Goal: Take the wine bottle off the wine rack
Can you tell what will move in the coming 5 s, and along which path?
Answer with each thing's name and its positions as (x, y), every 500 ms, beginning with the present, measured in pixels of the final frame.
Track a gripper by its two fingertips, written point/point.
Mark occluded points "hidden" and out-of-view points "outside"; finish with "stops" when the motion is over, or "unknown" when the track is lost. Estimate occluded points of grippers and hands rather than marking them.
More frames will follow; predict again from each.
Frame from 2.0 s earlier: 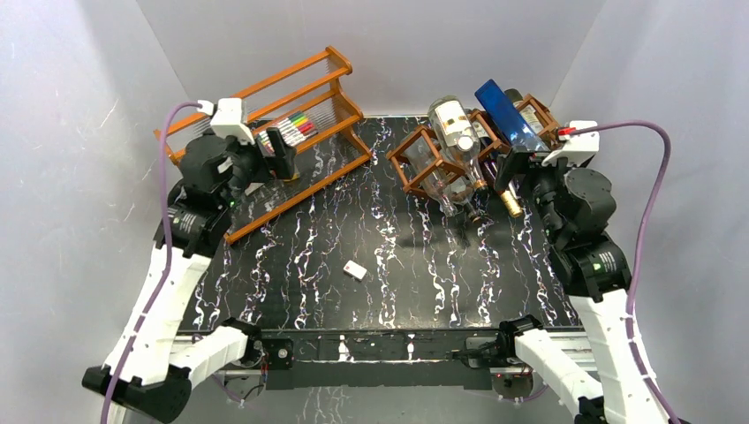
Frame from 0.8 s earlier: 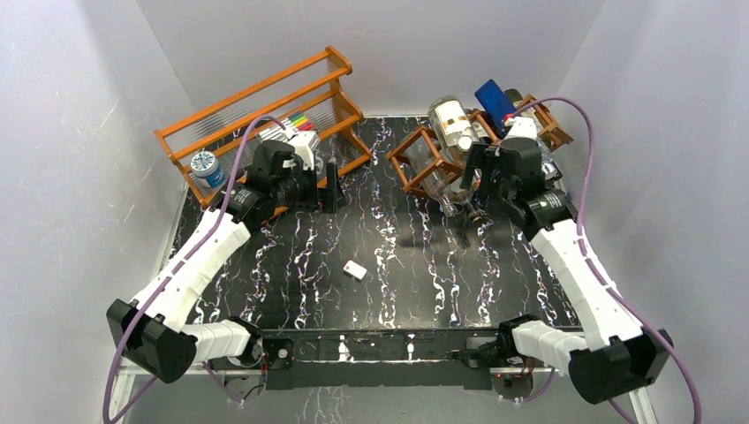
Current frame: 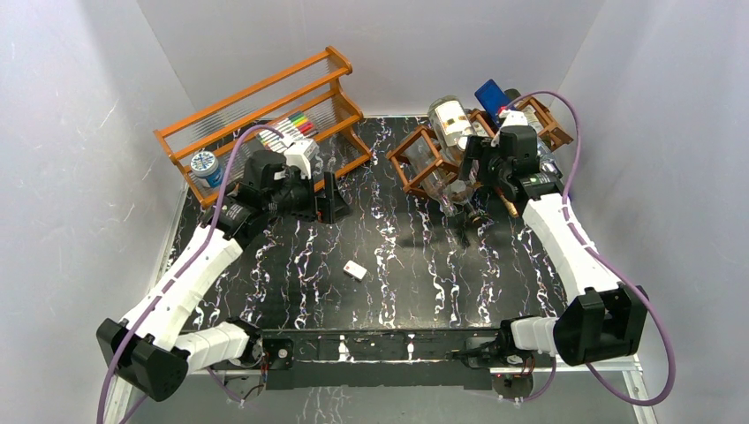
clear bottle with cream label: (453, 124) (453, 124) (453, 124) (453, 124) (453, 124) (463, 126) (469, 129) (472, 126) (457, 127) (449, 120) (411, 122)
robot's right gripper: (462, 168)/(496, 172) (462, 169)/(490, 169) (462, 177)/(488, 174) (459, 180)/(481, 173) (458, 175)/(474, 170) (460, 177)/(476, 173) (459, 177)/(475, 176) (461, 171)/(477, 174) (458, 167)/(473, 170) (452, 153)/(465, 158) (434, 150)/(446, 156)

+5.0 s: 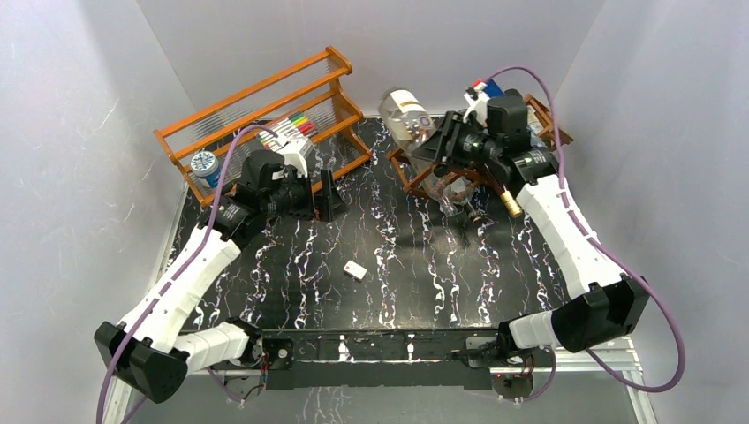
clear bottle with cream label: (410, 122) (359, 157) (345, 190) (349, 213) (350, 221) (346, 220) (334, 227) (332, 217) (336, 199) stops
robot's left gripper: (322, 205)/(350, 209) (300, 201)/(330, 206) (322, 194)/(345, 220) (358, 201)/(368, 236) (363, 210)/(371, 244) (373, 214)/(379, 243) (367, 208)/(371, 219) (345, 185)/(353, 191) (340, 159)/(349, 162) (336, 152)/(347, 158) (324, 143)/(354, 159)
robot's right gripper: (413, 152)/(426, 157) (369, 181)/(381, 185) (360, 210)/(372, 213) (366, 228)/(378, 230) (363, 233)/(374, 235) (351, 223)/(366, 224) (369, 192)/(390, 192) (419, 163)/(450, 161) (429, 161)/(462, 158) stops

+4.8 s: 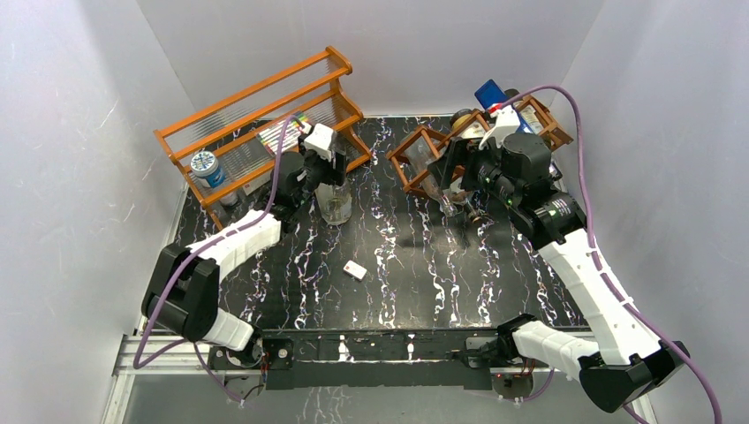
blue square bottle: (515, 126) (515, 126) (515, 126) (515, 126) (515, 126) (500, 125) (496, 125) stops
brown wooden lattice wine rack: (477, 148) (477, 148) (477, 148) (477, 148) (477, 148) (465, 140) stops
dark wine bottle with gold foil: (483, 157) (483, 157) (483, 157) (483, 157) (483, 157) (466, 150) (461, 146) stops
slim clear glass bottle: (431, 175) (431, 175) (431, 175) (431, 175) (431, 175) (409, 151) (403, 144) stops
round clear bottle with dark cap: (454, 184) (454, 184) (454, 184) (454, 184) (454, 184) (436, 164) (430, 158) stops
dark bottle with silver foil: hidden hidden (500, 166) (500, 166) (500, 166) (487, 163) (483, 160) stops
dark green bottle with white label: (534, 129) (534, 129) (534, 129) (534, 129) (534, 129) hidden hidden (517, 139) stops
robot's left gripper: (332, 148)/(351, 158) (322, 139)/(352, 157) (312, 123)/(345, 141) (316, 127)/(349, 146) (320, 130)/(352, 150) (322, 131)/(354, 151) stops
robot's right gripper: (431, 165)/(464, 162) (430, 164)/(463, 160) (446, 173)/(483, 171) (491, 138)/(526, 147) (482, 133)/(515, 142) (473, 138)/(504, 146) (435, 132)/(463, 138) (487, 124)/(520, 135) (494, 138)/(523, 152) (480, 145)/(506, 158) (478, 144)/(500, 158)

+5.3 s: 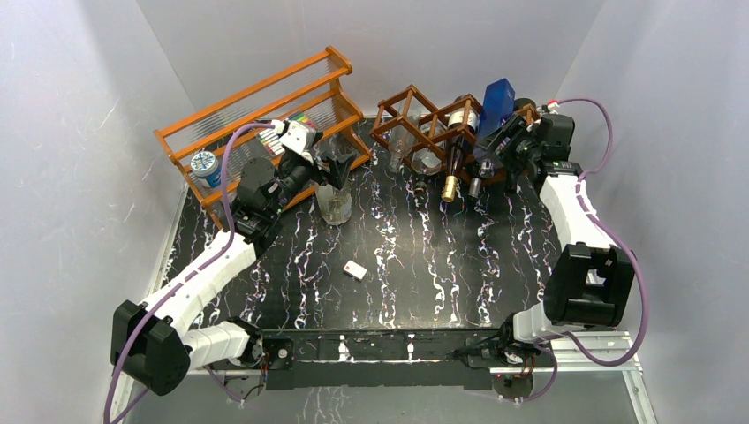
blue square bottle: (494, 126) (494, 126) (494, 125) (503, 113) (489, 109) (457, 136) (410, 203) (416, 253) (417, 261) (414, 263) (412, 265)
robot's left gripper: (326, 134)/(357, 154) (327, 134)/(357, 155) (327, 135)/(357, 155) (325, 134)/(355, 154) (328, 135)/(356, 156) (346, 136)/(369, 165) (366, 182)/(379, 215) (411, 232)/(413, 271) (435, 243)/(426, 280) (440, 256)/(430, 291) (435, 255)/(430, 281)
robot's right gripper: (479, 142)/(495, 156) (486, 137)/(498, 154) (488, 132)/(494, 152) (501, 121)/(502, 142) (489, 120)/(490, 141) (454, 156)/(460, 175) (421, 219)/(434, 235) (421, 254)/(435, 270) (421, 260)/(437, 271) (422, 262)/(438, 274) (421, 253)/(442, 266)

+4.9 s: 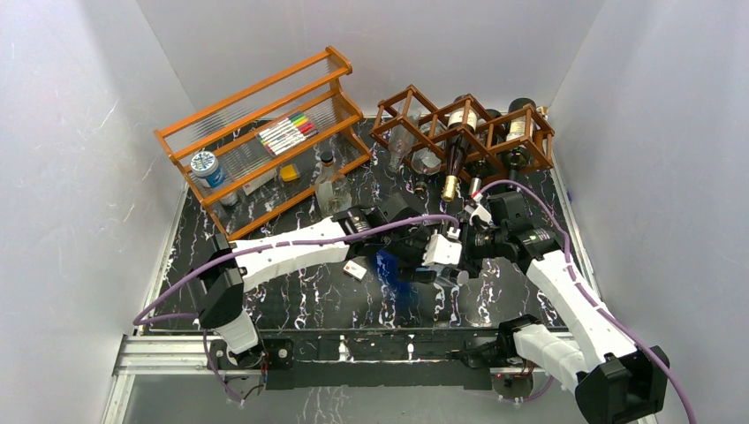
blue square bottle: (414, 266) (405, 263) (373, 247) (340, 232) (315, 220) (294, 211) (298, 208) (301, 205) (300, 203) (298, 197) (295, 193)
robot's left gripper: (440, 258)/(433, 282) (430, 244)/(428, 270) (419, 233)/(425, 256) (378, 218)/(393, 235) (318, 196)/(339, 203) (282, 189)/(304, 191) (284, 177)/(305, 178) (291, 174)/(312, 178) (289, 176)/(309, 180) (276, 172)/(311, 178) (265, 151)/(304, 160)
robot's right gripper: (423, 261)/(438, 273) (423, 235)/(444, 245) (448, 222)/(464, 216) (448, 212)/(470, 211) (460, 202)/(489, 209) (462, 203)/(497, 208) (464, 196)/(501, 199) (460, 181)/(495, 178) (460, 180)/(495, 178) (462, 183)/(498, 181) (467, 189)/(504, 188)

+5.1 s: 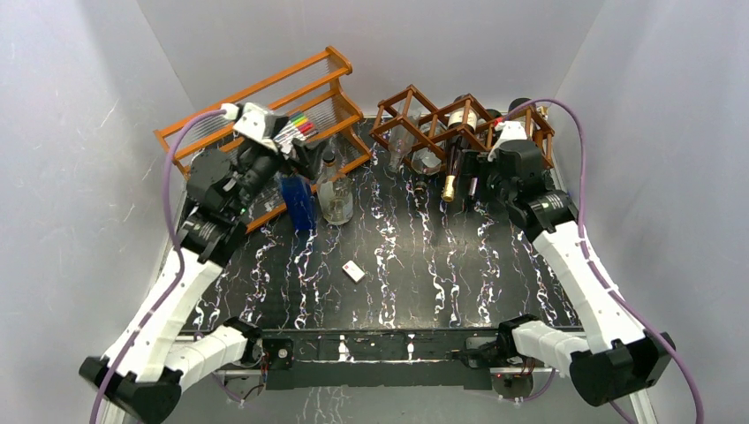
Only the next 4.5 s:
dark wine bottle with gold foil: (459, 143) (459, 143) (459, 143) (459, 143) (458, 143) (456, 145) (456, 155) (457, 168) (458, 185) (462, 204)
robot's left gripper: (290, 118)/(327, 137) (342, 160)/(366, 190) (357, 180)/(380, 215) (350, 178)/(376, 211) (347, 175)/(374, 207) (347, 175)/(375, 207) (348, 177)/(374, 209) (348, 177)/(375, 208) (352, 180)/(378, 211) (357, 184)/(382, 215)
robot's right gripper: (455, 182)/(491, 183) (440, 175)/(473, 179) (437, 174)/(468, 180) (437, 174)/(459, 181) (442, 172)/(456, 177) (440, 174)/(454, 180) (441, 185)/(454, 191) (442, 200)/(454, 206) (443, 214)/(454, 221) (446, 234)/(456, 242)

